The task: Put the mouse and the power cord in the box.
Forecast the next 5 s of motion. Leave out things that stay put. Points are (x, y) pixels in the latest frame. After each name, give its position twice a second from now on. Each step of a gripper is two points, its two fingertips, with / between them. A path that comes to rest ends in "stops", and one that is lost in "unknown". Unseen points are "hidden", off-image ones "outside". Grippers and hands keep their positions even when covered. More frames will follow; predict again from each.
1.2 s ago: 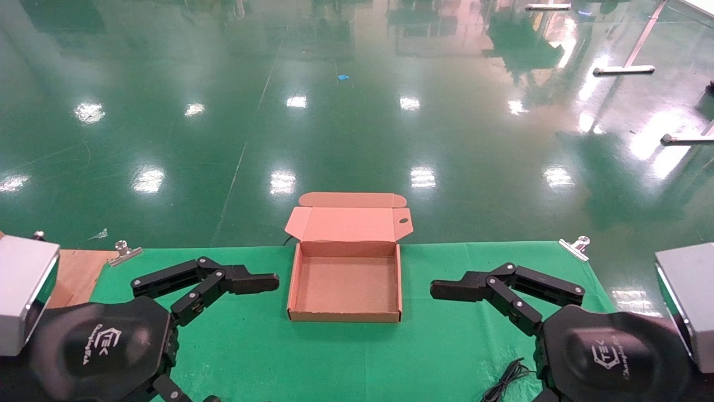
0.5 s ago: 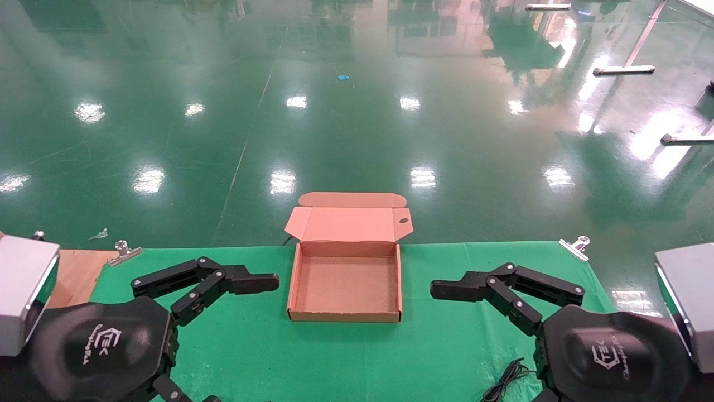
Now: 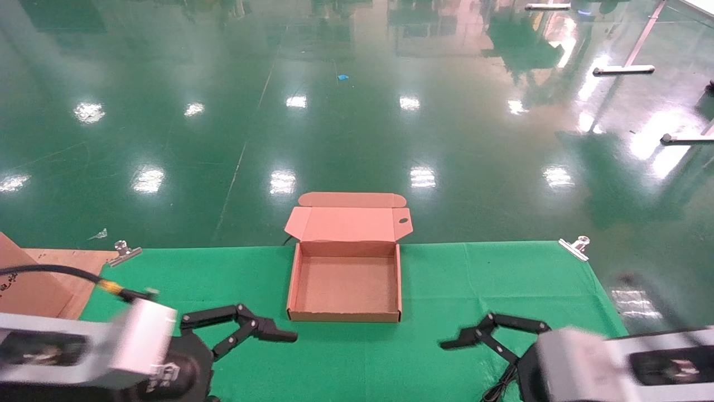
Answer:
black power cord: (210, 400) (210, 400) (210, 400) (210, 400) (210, 400) (210, 400) (209, 400) (214, 362) (230, 269) (298, 207) (340, 230)
black wired mouse: (549, 392) (549, 392) (549, 392) (549, 392) (549, 392) (549, 392) (550, 393) (528, 349) (466, 234) (386, 224) (416, 235)
robot's left gripper: outside/(281, 346) outside/(199, 367) outside/(170, 382) outside/(169, 387) outside/(165, 388) outside/(163, 397) outside (155, 401)/(160, 391) (202, 287)/(206, 278) (263, 222)/(267, 214) (313, 211)/(315, 204)
robot's right gripper: outside/(444, 379) outside/(513, 379) outside/(500, 379) outside/(485, 371) outside/(481, 376) outside/(481, 381) outside/(485, 395) (488, 377)/(484, 371) (438, 258)/(437, 256) (375, 212)/(374, 209) (387, 218)/(386, 215)

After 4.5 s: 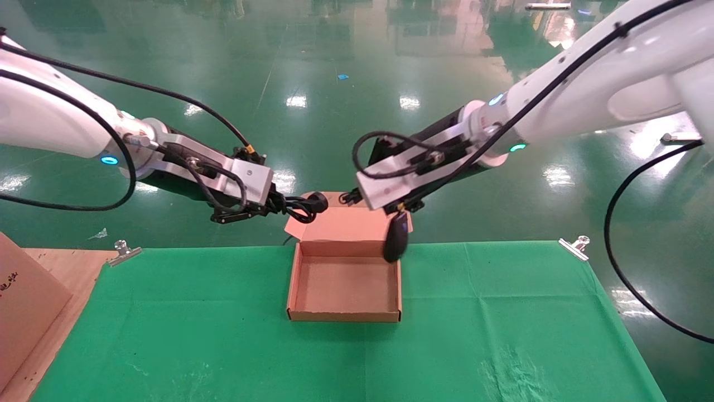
black power cord: (298, 207) (340, 230) (365, 245) (360, 258) (355, 275) stops
black wired mouse: (386, 224) (416, 235) (434, 247) (431, 259) (405, 263) (348, 265) (347, 283) stops
robot's left gripper: (263, 222)/(267, 214) (313, 211)/(315, 204) (342, 243)/(344, 236) (343, 245)/(346, 235) (329, 245)/(332, 221) (268, 252)/(265, 214) (253, 256)/(248, 214) (260, 257)/(254, 215) (283, 262)/(271, 217) (295, 271)/(280, 220) (290, 302)/(277, 237)
robot's right gripper: (375, 212)/(374, 209) (387, 218)/(386, 215) (416, 233)/(415, 230) (412, 245)/(410, 242) (380, 241)/(379, 239) (330, 246)/(329, 244) (327, 261)/(326, 259) (329, 269)/(324, 259) (325, 312)/(322, 279) (329, 339)/(336, 285) (360, 356)/(373, 288)

